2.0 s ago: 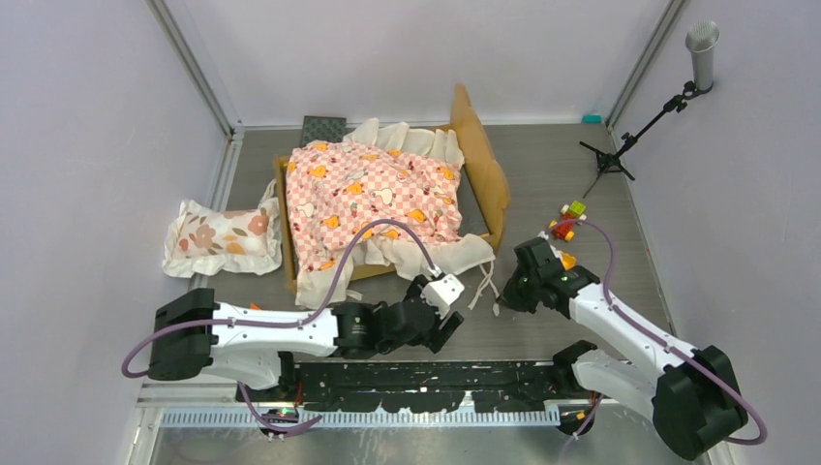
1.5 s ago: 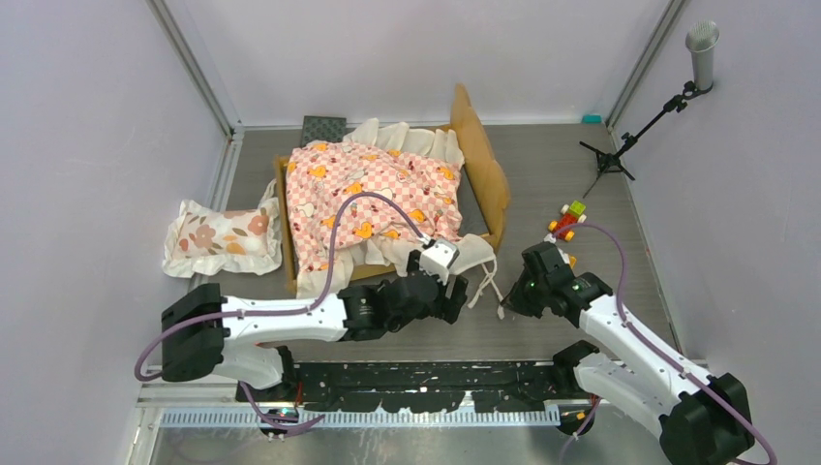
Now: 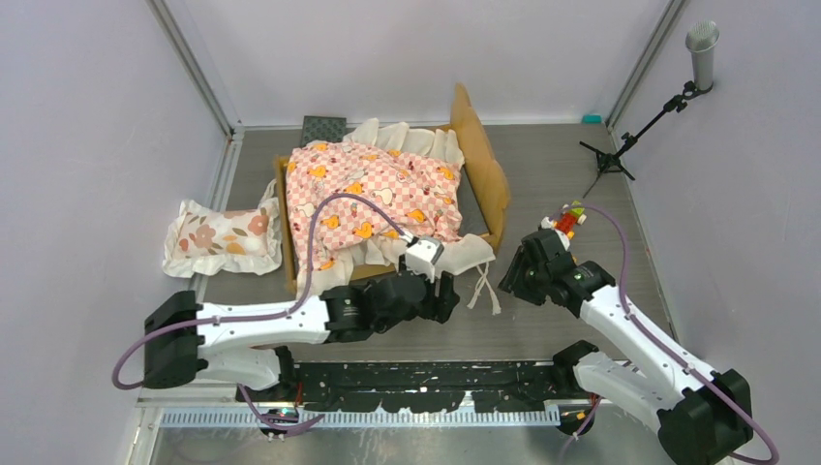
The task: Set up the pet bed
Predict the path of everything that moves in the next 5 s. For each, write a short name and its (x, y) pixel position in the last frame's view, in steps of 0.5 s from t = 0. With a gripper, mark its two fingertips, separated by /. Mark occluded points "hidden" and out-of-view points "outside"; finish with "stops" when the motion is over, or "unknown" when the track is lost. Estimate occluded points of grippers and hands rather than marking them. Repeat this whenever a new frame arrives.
robot's left gripper: (433, 284)/(458, 296) (413, 284)/(437, 296) (412, 286)/(437, 298) (410, 286)/(435, 299) (414, 290)/(435, 301) (418, 295)/(438, 306) (418, 295)/(438, 306) (418, 295)/(438, 307) (418, 295)/(438, 307) (424, 289)/(448, 302) (461, 290)/(471, 296)
robot's right gripper: (501, 287)/(515, 293) (491, 276)/(504, 281) (482, 278)/(490, 283) (492, 270)/(504, 273) (486, 277)/(497, 278) (477, 269)/(486, 269) (471, 264)/(480, 263) (472, 260)/(482, 259) (473, 260)/(475, 260) (475, 250)/(475, 250) (479, 262)/(479, 262)

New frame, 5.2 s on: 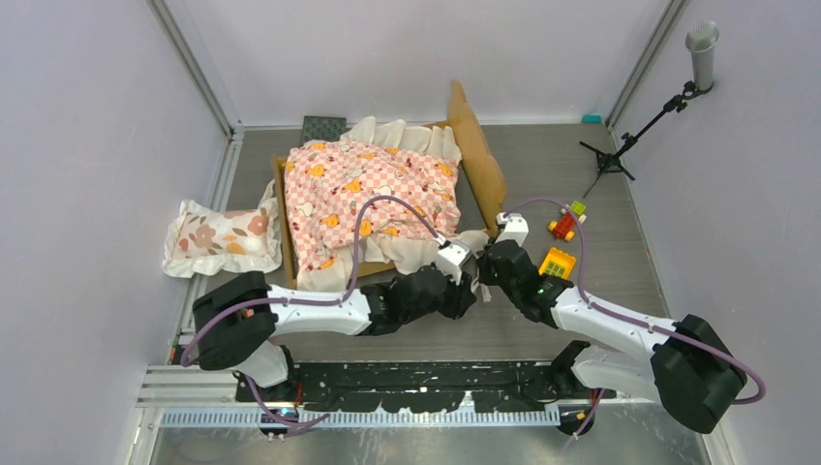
robot's left gripper: (465, 290)/(475, 297) (463, 283)/(478, 296) (464, 272)/(480, 282) (469, 263)/(484, 272) (472, 263)/(477, 265) (475, 264)/(476, 265) (477, 266)/(478, 266) (478, 266)/(479, 267) (478, 266)/(479, 267) (478, 268)/(480, 269) (476, 275)/(483, 280)
robot's right gripper: (481, 261)/(481, 261) (480, 260)/(480, 260) (478, 260)/(478, 260) (478, 262)/(478, 262) (477, 263)/(477, 263) (482, 262)/(495, 265) (482, 286)/(492, 288) (478, 289)/(488, 291) (474, 288)/(482, 290) (481, 290)/(481, 290) (490, 289)/(490, 289)

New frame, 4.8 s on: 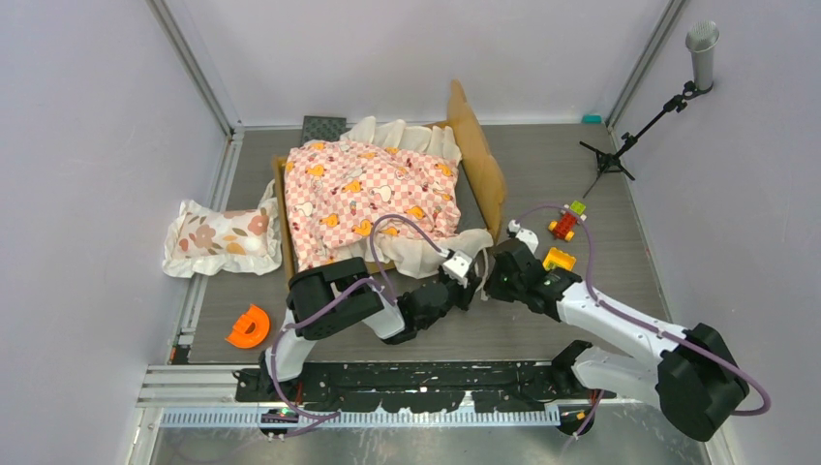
robot's left gripper: (477, 274)/(482, 277) (467, 272)/(481, 281) (460, 257)/(479, 264) (467, 253)/(484, 257) (475, 253)/(485, 254) (472, 256)/(487, 259) (464, 261)/(479, 263) (463, 259)/(478, 262) (466, 249)/(480, 250) stops

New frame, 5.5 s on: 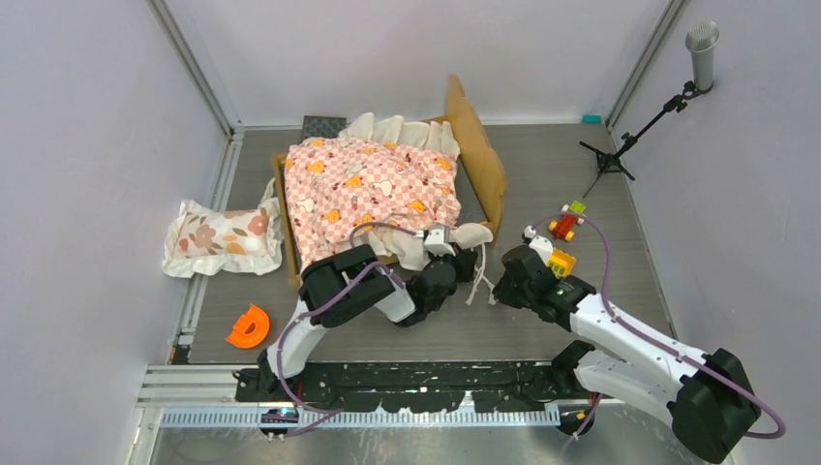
robot's right gripper: (496, 292)/(496, 292) (489, 278)/(489, 278) (483, 265)/(483, 265) (477, 255)/(477, 255) (475, 252)/(475, 252) (471, 250)/(471, 250) (471, 247)/(471, 247) (471, 247)/(471, 247) (470, 251)/(470, 251) (467, 251)/(467, 251) (462, 253)/(462, 253)

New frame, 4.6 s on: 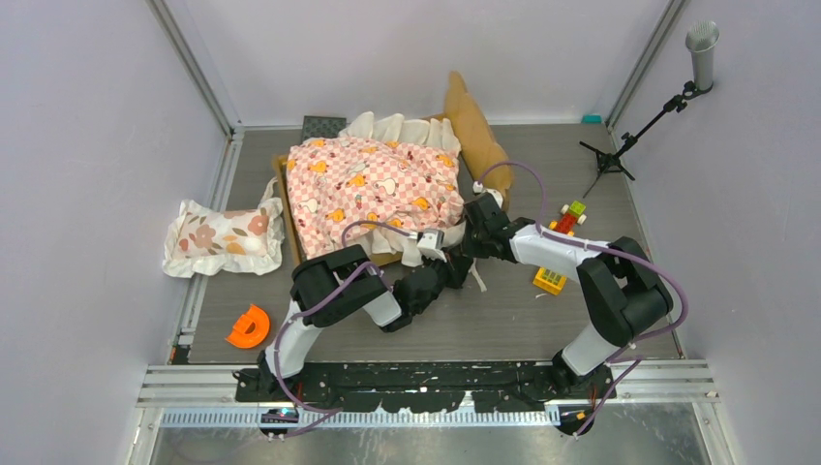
robot's left gripper: (471, 258)/(473, 258) (472, 259)/(482, 262) (462, 264)/(477, 270) (471, 265)/(481, 270) (449, 277)/(457, 280) (439, 266)/(440, 266) (446, 255)/(451, 255) (451, 254)/(457, 254) (453, 254)/(460, 254) stops

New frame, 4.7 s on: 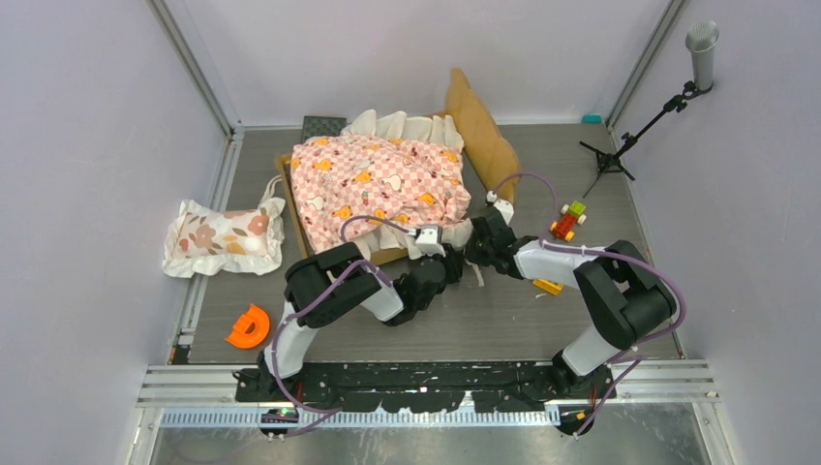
robot's right gripper: (468, 252)/(468, 252) (467, 253)/(467, 253) (466, 250)/(466, 250) (466, 252)/(466, 252) (466, 255)/(466, 255) (463, 257)/(463, 257) (475, 260)/(479, 261) (466, 268)/(482, 270) (467, 274)/(472, 275) (479, 266)/(479, 266) (495, 254)/(495, 254)

